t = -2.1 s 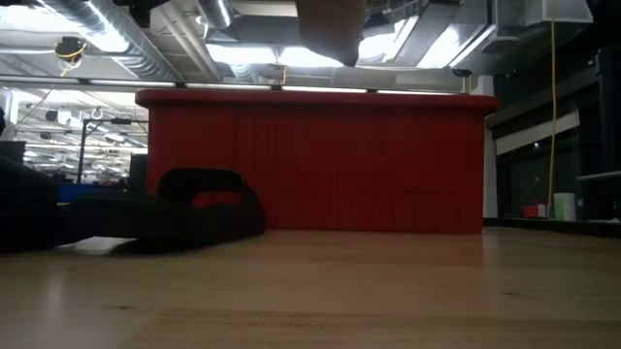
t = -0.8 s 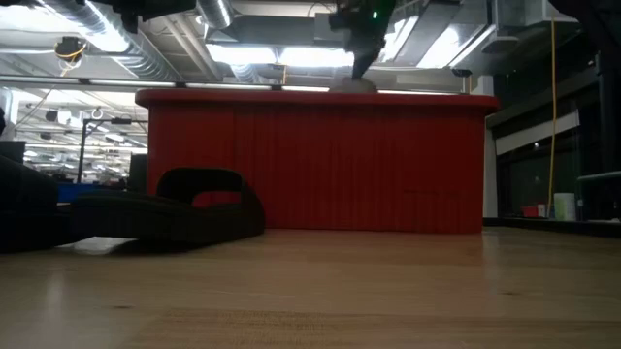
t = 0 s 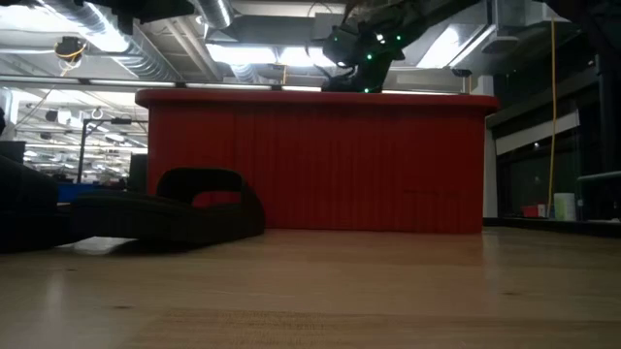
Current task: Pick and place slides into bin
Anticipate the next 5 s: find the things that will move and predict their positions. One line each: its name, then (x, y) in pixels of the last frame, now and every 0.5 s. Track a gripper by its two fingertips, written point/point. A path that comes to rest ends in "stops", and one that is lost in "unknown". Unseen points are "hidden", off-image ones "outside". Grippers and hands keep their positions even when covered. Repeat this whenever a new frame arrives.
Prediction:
robot's left gripper: (193, 9)/(193, 9) (193, 11)/(193, 11) (193, 11)/(193, 11) (193, 11)/(193, 11) (193, 11)/(193, 11) (193, 11)/(193, 11) (193, 11)/(193, 11) (193, 11)/(193, 10) (194, 7)/(194, 7) outside outside
robot's right gripper: (345, 143)/(345, 143) (351, 153)/(351, 153) (348, 154)/(348, 154) (354, 176)/(354, 176) (352, 175)/(352, 175) (356, 178)/(356, 177) (356, 182)/(356, 179) (353, 174)/(354, 169) (340, 125)/(345, 123) (316, 72)/(317, 72) (285, 10)/(285, 10)

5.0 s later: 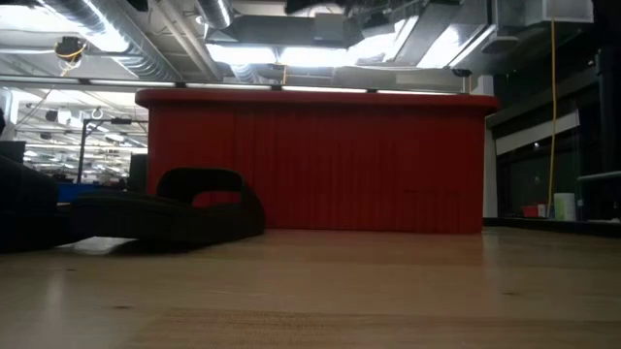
robot's left gripper: outside outside outside outside outside (210, 16)/(210, 16) (206, 20)/(200, 15) (204, 48)/(189, 44) (207, 108)/(194, 109) (208, 124)/(198, 127) (205, 156)/(195, 163)
robot's right gripper: (285, 10)/(285, 10) outside outside outside outside outside outside outside outside outside outside

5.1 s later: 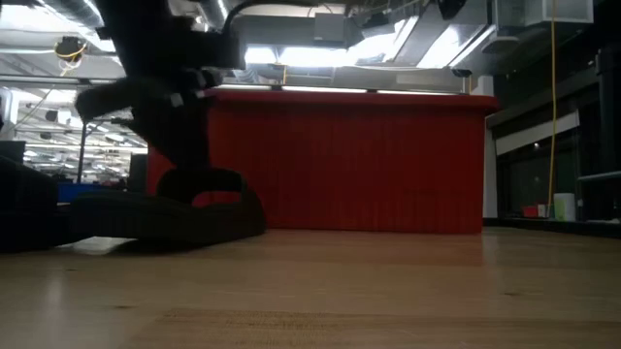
black slide sandal: (169, 210) (169, 210) (169, 210) (169, 209) (169, 207) (203, 94) (259, 27) (281, 11) (277, 19) (272, 53) (278, 80)
robot's left gripper: (206, 164)/(197, 173) (211, 168)/(204, 178) (212, 170)/(205, 180) (211, 175)/(207, 183) (209, 178)/(208, 180) (227, 109)/(227, 110) outside outside (268, 14)/(268, 15) (271, 50)/(271, 51) (273, 63)/(273, 64)
robot's right gripper: outside outside outside outside outside outside outside outside outside outside (385, 5)/(385, 5)

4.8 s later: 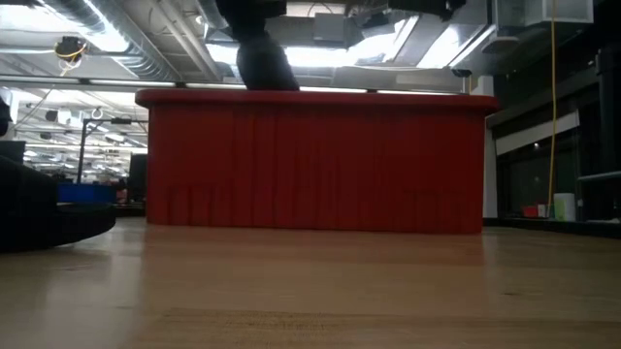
black slide sandal: (269, 76) (279, 100) hidden hidden hidden hidden hidden hidden hidden hidden hidden
robot's left gripper: (265, 60)/(265, 60) (277, 75)/(277, 76) (284, 100)/(284, 100) (291, 134)/(291, 134) (295, 143)/(295, 144) (294, 151)/(294, 151) (300, 161)/(300, 161) (297, 171)/(297, 171) (296, 171)/(296, 172) (299, 173)/(300, 177) (299, 172)/(302, 179)
robot's right gripper: (385, 0)/(385, 1) (385, 10)/(386, 10) (386, 14)/(386, 15) (388, 23)/(388, 23) (389, 27)/(389, 27) (390, 29)/(390, 30) stops

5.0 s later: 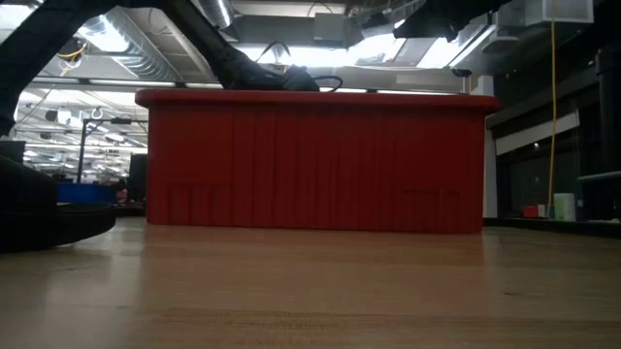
robot's left gripper: (299, 172)/(302, 179) (304, 169)/(307, 178) (311, 131)/(314, 139) (306, 48)/(311, 49) (307, 45)/(309, 43) outside outside outside outside outside outside
robot's right gripper: (390, 32)/(391, 33) (390, 32)/(391, 33) (391, 34)/(392, 35) (392, 35)/(392, 36) (404, 26)/(404, 28) outside outside outside outside outside outside

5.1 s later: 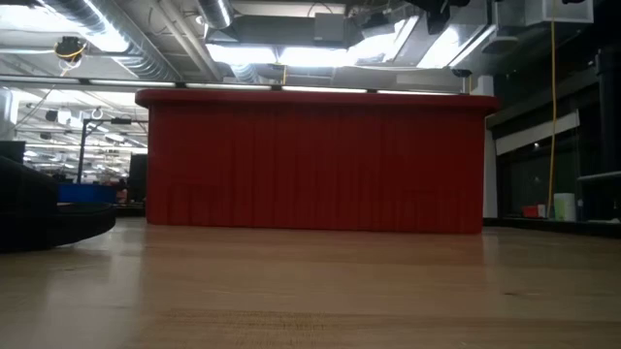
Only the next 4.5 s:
black slide sandal: (27, 210) (27, 210) (27, 210) (27, 210) (27, 210) (26, 210) (22, 209) (46, 114) (157, 24) (247, 12)

